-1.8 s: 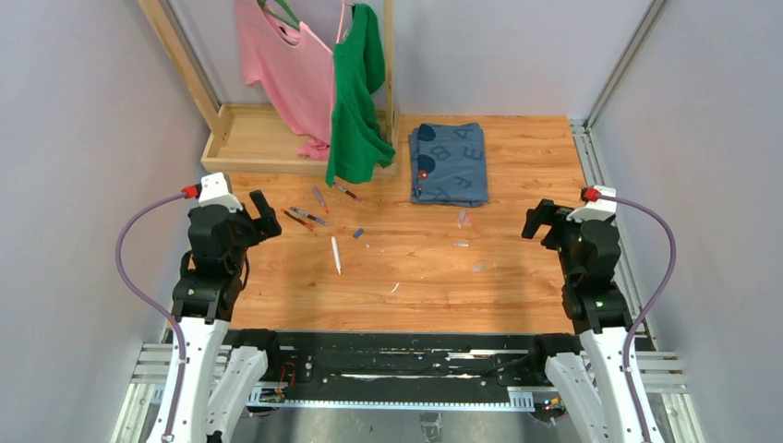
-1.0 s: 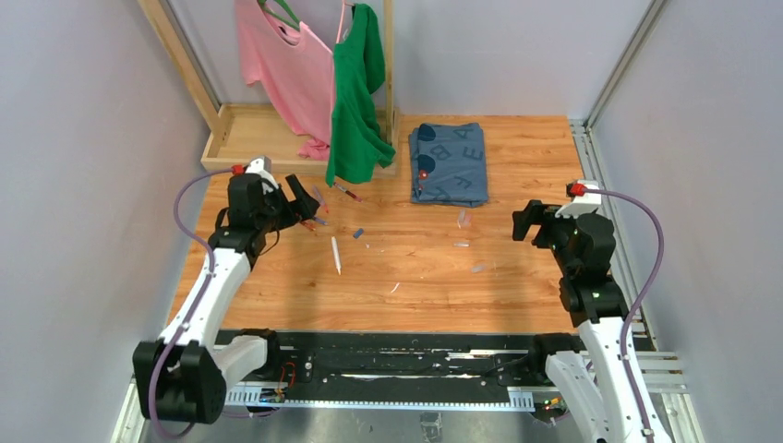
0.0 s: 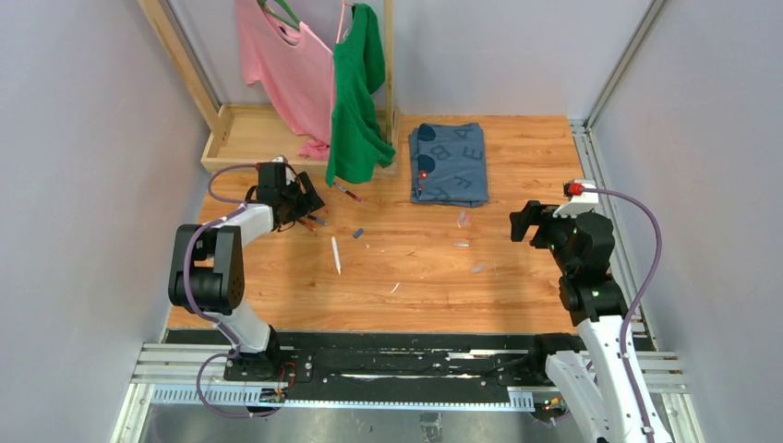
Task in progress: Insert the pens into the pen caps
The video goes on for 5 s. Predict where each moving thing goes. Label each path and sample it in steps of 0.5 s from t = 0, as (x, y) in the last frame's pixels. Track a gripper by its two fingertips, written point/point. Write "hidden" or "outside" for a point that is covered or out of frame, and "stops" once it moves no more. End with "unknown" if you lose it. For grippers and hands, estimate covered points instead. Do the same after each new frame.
orange-red pen: (298, 220) (298, 221) (288, 231) (277, 245) (273, 252) (274, 250) (281, 250) (301, 255) (332, 263) stops
robot's left gripper: (302, 213)/(323, 202) (301, 212)/(322, 202) (297, 228)/(319, 218) (275, 219)/(296, 210) (262, 248)/(275, 235) (265, 245)/(271, 238) (272, 241)/(273, 240) (305, 254)/(305, 253) (329, 250)/(330, 250) stops
robot's right gripper: (513, 213)/(548, 214) (512, 214)/(547, 215) (511, 215)/(545, 216) (509, 215)/(543, 216) (509, 216)/(542, 217) (509, 216)/(542, 217) (507, 216)/(540, 217) (434, 240)/(456, 229) (360, 266)/(378, 252) (338, 264)/(351, 254) (332, 268)/(342, 259)

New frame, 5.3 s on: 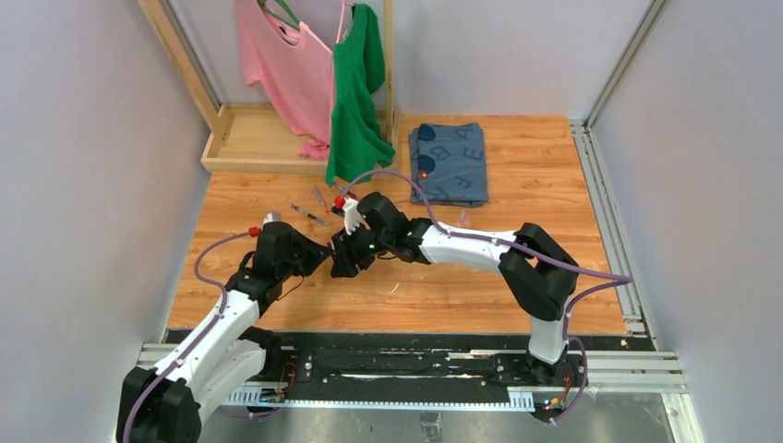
orange-red pen: (335, 262) (346, 256) (365, 249) (396, 258) (411, 277) (408, 296) (407, 306) hidden hidden hidden hidden
robot's left gripper: (331, 251)/(331, 250) (330, 251)/(330, 250) (318, 254)/(336, 238) (321, 222)/(350, 224) (369, 249)/(385, 278) (383, 263)/(390, 299) (402, 293)/(400, 328) (405, 311)/(403, 328) (403, 320)/(403, 321) (397, 289)/(398, 291) (354, 209)/(356, 210)
robot's right gripper: (331, 274)/(340, 266) (337, 278)/(340, 274) (354, 268)/(355, 267) (413, 272)/(414, 271) (430, 303)/(431, 303) (429, 317)/(430, 316) (421, 326)/(422, 325) (419, 331)/(419, 330) (420, 331)/(421, 330) (444, 264)/(458, 257) (461, 250)/(480, 246)

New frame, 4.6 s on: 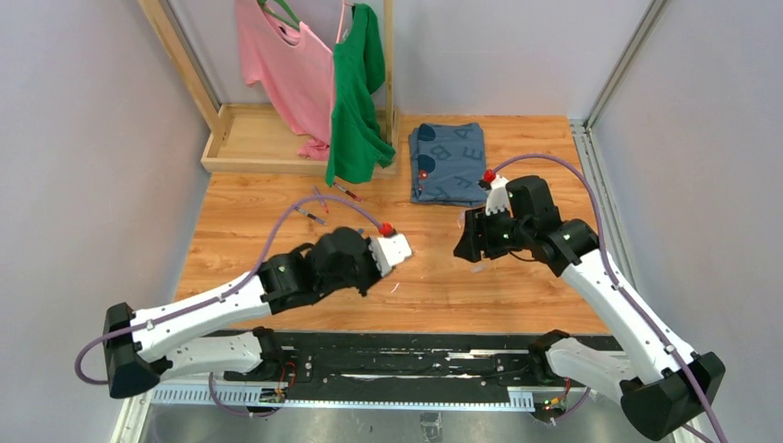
orange-red pen: hidden hidden (339, 198) (339, 199) (340, 199) (340, 199) (340, 199) (339, 198) (341, 200) (356, 218) (372, 236)
robot's left gripper: (391, 268)/(392, 270) (348, 208)/(349, 209) (341, 211)/(342, 212) (342, 214)/(343, 215) (341, 215)/(343, 215) (341, 215)/(343, 215) (341, 214)/(343, 215) (340, 214)/(342, 215) (340, 214)/(342, 214) (343, 215)/(344, 215) (377, 251)/(378, 251)
robot's right gripper: (456, 251)/(472, 246) (456, 247)/(476, 243) (445, 234)/(463, 230) (443, 239)/(458, 236) (444, 248)/(459, 245) (449, 257)/(463, 254) (458, 250)/(472, 248) (463, 257)/(474, 257) (468, 255)/(475, 256) (470, 251)/(471, 252) (460, 239)/(461, 239)

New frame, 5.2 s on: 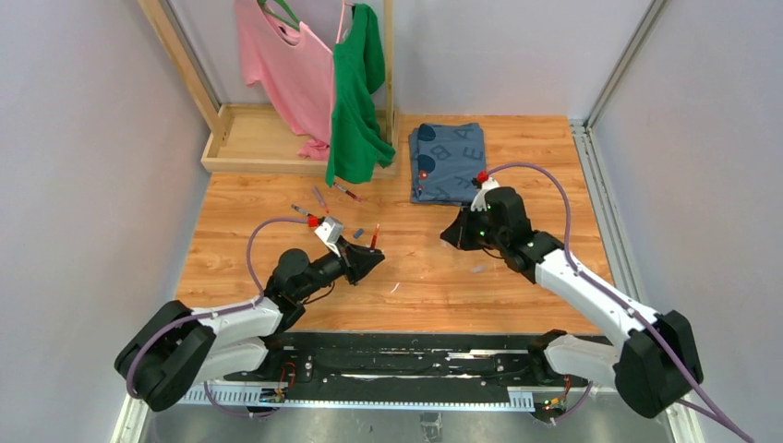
orange-red pen: (373, 241) (381, 243) (387, 244) stops
clear pen cap: (445, 244) (425, 227) (405, 217) (397, 215) (393, 214) (392, 215) (391, 215) (391, 218) (390, 222) stops
robot's left gripper: (383, 253)/(384, 254) (395, 256)/(395, 257) stops
robot's right gripper: (444, 234)/(445, 234) (426, 210)/(426, 210) (406, 208)/(406, 207) (395, 210)/(396, 210) (393, 208)/(394, 208) (393, 208)/(394, 208) (392, 210)/(393, 209) (391, 212)/(392, 212) (391, 217)/(392, 216) stops

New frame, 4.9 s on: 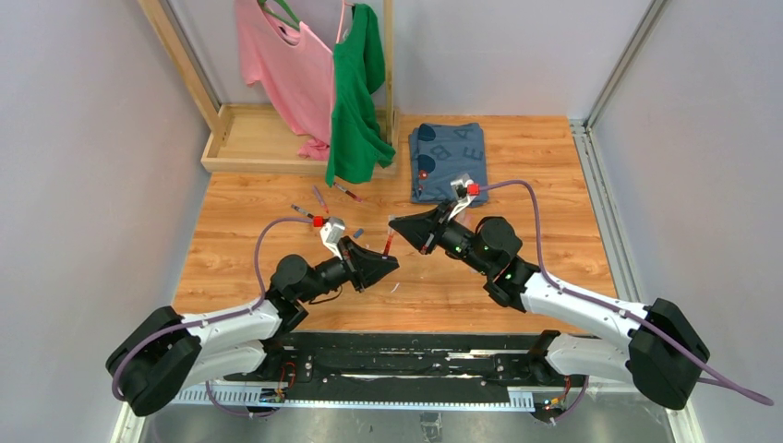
orange-red pen: (388, 246) (388, 246) (389, 247) (390, 248) (391, 254) (385, 257) (376, 254) (372, 253) stops
clear pen cap: (390, 225) (392, 226) (395, 226) (396, 227) (400, 232) hidden hidden hidden hidden (440, 288) (440, 288)
robot's left gripper: (397, 260)/(398, 261) (396, 260)/(396, 261) (397, 262)/(398, 263) (397, 262)/(398, 263) (397, 268)/(398, 269) (395, 274)/(396, 275) (382, 266)/(383, 267) stops
robot's right gripper: (391, 221)/(392, 221) (393, 222)/(394, 222) (396, 224)/(397, 223) (397, 223)/(397, 222) (402, 227)/(403, 227) (418, 230)/(419, 231) (443, 271)/(444, 271) (443, 284)/(445, 284) (434, 282)/(444, 283) (445, 274)/(460, 273) (436, 280)/(447, 277)

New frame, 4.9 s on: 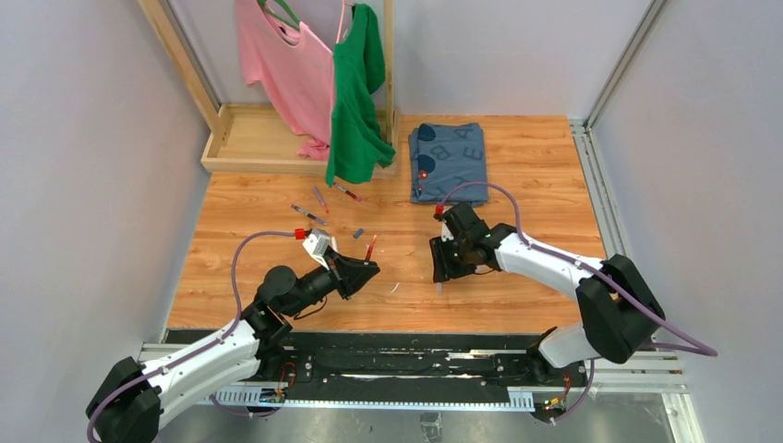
clear pen cap: (440, 288) (440, 288) (438, 288) (440, 283) (422, 249) (403, 215) (390, 202) (379, 208) (375, 208) stops
robot's right gripper: (435, 278)/(448, 275) (435, 284)/(443, 282) (434, 285)/(439, 284) (438, 281)/(440, 281) (422, 249)/(425, 249) (404, 211)/(406, 211) (391, 197)/(392, 196) (379, 203)/(380, 202) (376, 204)/(377, 202) (370, 209)/(371, 207) (370, 207)/(371, 205)

